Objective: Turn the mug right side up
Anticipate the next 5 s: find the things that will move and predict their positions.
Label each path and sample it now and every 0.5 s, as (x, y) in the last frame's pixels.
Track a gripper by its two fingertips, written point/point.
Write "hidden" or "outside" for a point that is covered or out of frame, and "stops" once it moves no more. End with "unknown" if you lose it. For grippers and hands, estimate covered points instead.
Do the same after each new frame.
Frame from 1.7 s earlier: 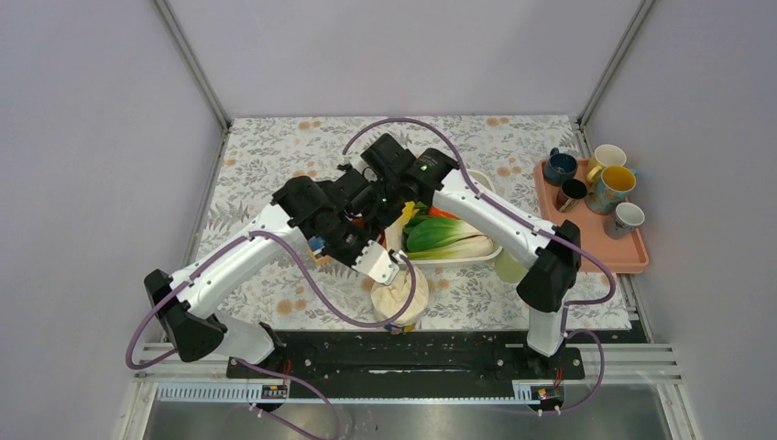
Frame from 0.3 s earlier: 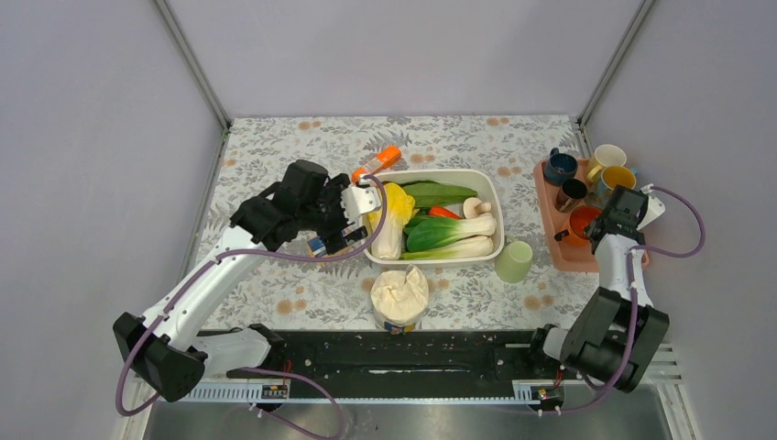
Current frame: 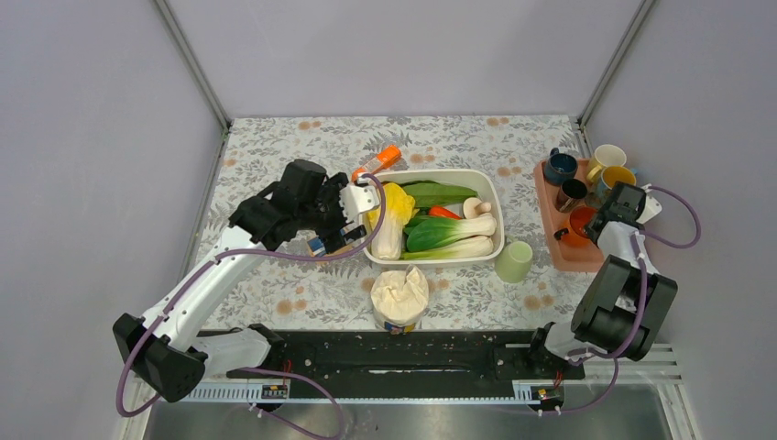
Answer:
light green mug: (514, 261) (514, 261) (514, 261) (514, 261) (514, 261) (514, 261) (514, 261) (514, 261) (515, 262) (518, 255) (523, 236)
robot's right gripper: (596, 236)/(597, 238) (598, 229)/(599, 230) (597, 226)/(598, 227) (594, 224)/(596, 226) (593, 212)/(607, 225) (524, 179)/(548, 183) (504, 226)/(523, 228) (505, 228)/(526, 230) (507, 239)/(527, 240) (514, 250)/(518, 250) (527, 211)/(531, 212)

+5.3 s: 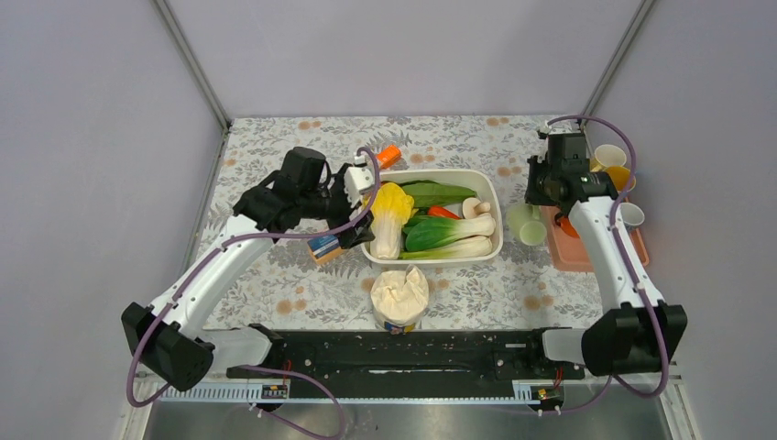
light green mug: (526, 224) (485, 212) (440, 201) (417, 197) (409, 199) hidden hidden hidden (443, 204) (498, 207) (583, 232)
robot's left gripper: (362, 205)/(375, 237) (395, 187)/(406, 216) (406, 185)/(411, 211) (409, 200)/(409, 201) (405, 209)/(405, 211) (373, 251)/(372, 254) (358, 258)/(357, 260) (360, 252)/(359, 254) (369, 214)/(359, 249) (343, 194)/(352, 230) (320, 189)/(342, 212)
robot's right gripper: (527, 196)/(531, 196) (459, 172)/(462, 171) (419, 168)/(421, 167) (411, 164)/(413, 162) (404, 174)/(425, 160) (409, 148)/(441, 141) (370, 218)/(395, 205) (368, 239)/(382, 230) (405, 219)/(408, 217) (542, 198)/(546, 199) (606, 242)/(610, 245)

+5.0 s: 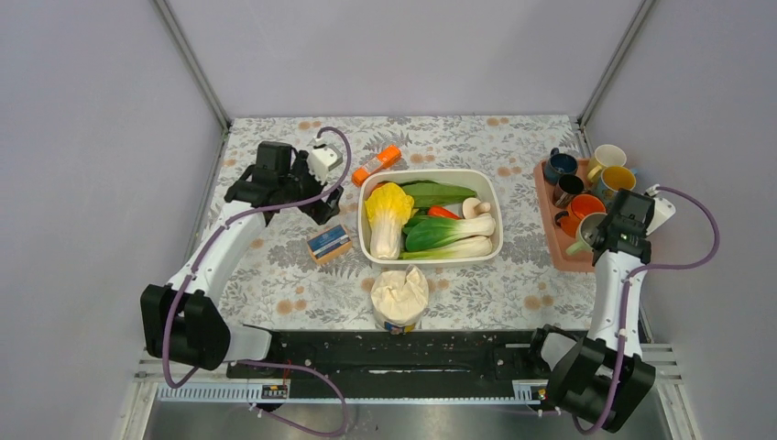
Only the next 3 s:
light green mug: (590, 235) (599, 240) (600, 240) (603, 238) stops
robot's left gripper: (318, 188)/(340, 211) (313, 188)/(336, 209) (310, 187)/(333, 208) (309, 187)/(332, 208) (290, 184)/(316, 200) (257, 215)/(291, 221) (262, 215)/(296, 218)
robot's right gripper: (608, 243)/(612, 246) (618, 252)/(621, 256) (614, 250)/(617, 253) (614, 236)/(627, 250) (563, 176)/(599, 190) (492, 223)/(525, 221) (497, 237)/(529, 237)

